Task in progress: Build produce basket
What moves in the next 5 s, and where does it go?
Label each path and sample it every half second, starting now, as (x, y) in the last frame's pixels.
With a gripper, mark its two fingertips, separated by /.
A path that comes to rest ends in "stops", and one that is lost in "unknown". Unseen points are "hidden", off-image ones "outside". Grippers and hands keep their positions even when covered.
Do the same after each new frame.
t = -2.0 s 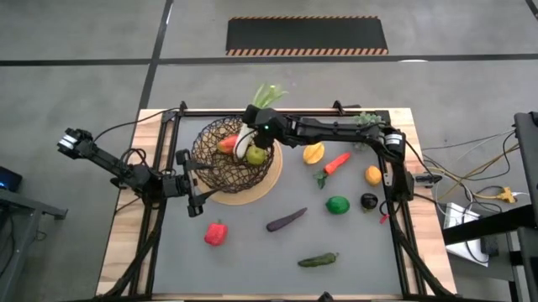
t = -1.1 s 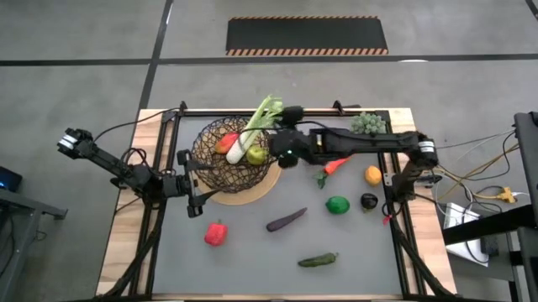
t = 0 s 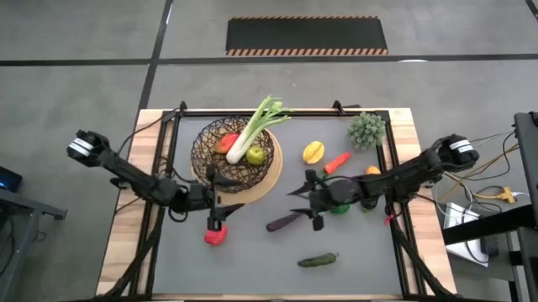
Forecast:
robot's left gripper: (244, 185)/(245, 204) (274, 180)/(279, 199) (293, 167)/(301, 182) (303, 157)/(311, 170) (309, 151)/(318, 163) (309, 147)/(318, 159) (310, 150)/(318, 162) (308, 146)/(316, 157) (307, 147)/(315, 158) stops
robot's right gripper: (290, 209)/(288, 196) (313, 198)/(312, 184) (323, 191)/(323, 177) (332, 196)/(331, 181) (334, 195)/(333, 180) (335, 194)/(334, 180) (333, 191)/(333, 177) stops

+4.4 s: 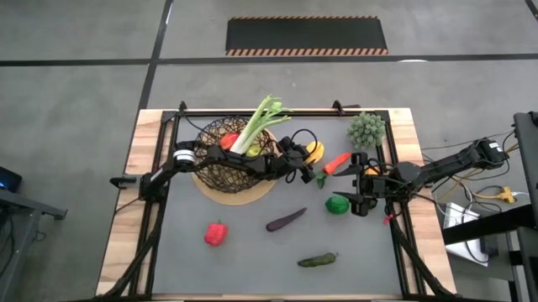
yellow starfruit: (314, 153) (314, 152) (314, 152) (314, 151) (315, 151) (319, 150) (309, 156) (296, 162) hidden (208, 163) (210, 159)
robot's left gripper: (306, 148)/(314, 159) (307, 150)/(312, 157) (306, 149)/(312, 156) (308, 150)/(313, 157) (309, 151)/(311, 154) (313, 153)/(313, 153) (312, 160)/(312, 161) (262, 163)/(262, 163) (215, 154)/(215, 154) stops
robot's right gripper: (333, 191)/(333, 176) (333, 190)/(333, 175) (333, 190)/(333, 175) (333, 190)/(333, 175) (333, 189)/(333, 175) (333, 188)/(334, 173) (345, 191)/(345, 176) stops

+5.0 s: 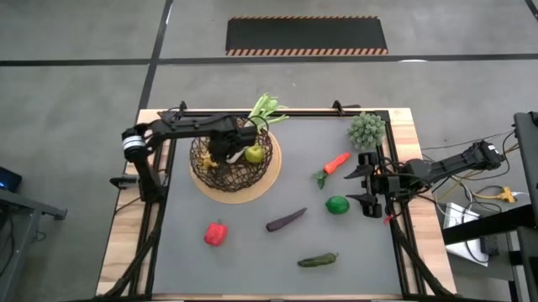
robot's left gripper: (214, 156)/(214, 156) (214, 153)/(215, 157) (215, 150)/(216, 154) (237, 156)/(238, 161) (272, 194)/(273, 199) (271, 201)/(272, 207) (259, 200)/(259, 206) (253, 201)/(253, 207) (252, 201)/(252, 207) (249, 197)/(249, 203) (248, 196)/(247, 202)
robot's right gripper: (346, 195)/(345, 180) (346, 195)/(345, 180) (346, 195)/(345, 180) (344, 192)/(343, 177) (341, 192)/(340, 177) (328, 200)/(326, 186) (301, 215)/(298, 201) (291, 226)/(289, 213) (290, 230)/(290, 214) (289, 227)/(288, 213) (288, 222)/(287, 218)

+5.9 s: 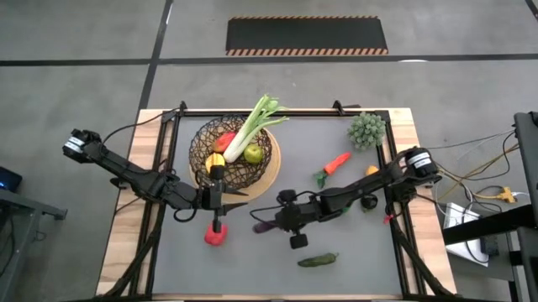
purple eggplant: (272, 224) (267, 217) (263, 210) (262, 206) (261, 206) (257, 199) (254, 190) (250, 181) (232, 167) (218, 156) (216, 154)
robot's left gripper: (248, 196)/(247, 202) (248, 196)/(248, 202) (249, 205)/(248, 213) (258, 198)/(257, 217) (264, 198)/(263, 215) (263, 202)/(263, 210) (263, 198)/(263, 205) (253, 175)/(256, 182) (220, 133)/(226, 137) (206, 131)/(211, 132) (203, 130)/(208, 131)
robot's right gripper: (276, 224)/(276, 223) (264, 223)/(263, 221) (265, 212)/(265, 210) (264, 207)/(264, 205) (264, 207)/(264, 204) (264, 206)/(264, 202) (263, 210)/(265, 195) (272, 199)/(275, 184) (278, 195)/(282, 182) stops

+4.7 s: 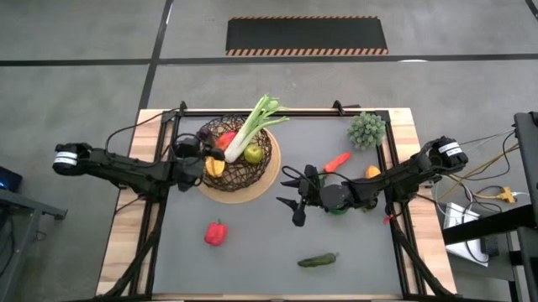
robot's left gripper: (204, 131)/(209, 132) (201, 130)/(208, 130) (199, 129)/(210, 130) (207, 127)/(217, 131) (237, 153)/(240, 163) (239, 158)/(241, 169) stops
robot's right gripper: (277, 197)/(280, 185) (277, 197)/(280, 185) (277, 197)/(280, 185) (277, 197)/(280, 185) (277, 197)/(281, 186) (283, 190)/(289, 180) (309, 178)/(318, 171) (316, 178)/(325, 170) (318, 180)/(327, 172) (323, 176)/(331, 169) (326, 170)/(326, 170)

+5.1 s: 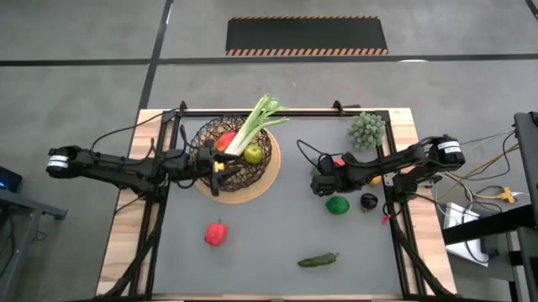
orange carrot with green leaves: (335, 164) (335, 163) (336, 163) (336, 164) (326, 162) (300, 155) (277, 143) (267, 135) (263, 134) stops
robot's left gripper: (239, 157)/(241, 168) (238, 156)/(241, 166) (238, 155)/(241, 165) (238, 155)/(241, 166) (236, 151)/(238, 163) (229, 147)/(232, 160) (226, 146)/(229, 158) stops
robot's right gripper: (325, 170)/(325, 170) (323, 168)/(324, 167) (330, 167)/(336, 155) (329, 167)/(333, 155) (326, 163)/(328, 158) (291, 157)/(294, 153) (273, 137)/(275, 134) (265, 127)/(270, 125) (261, 126)/(267, 124) (257, 129)/(268, 125) (258, 127)/(271, 122)

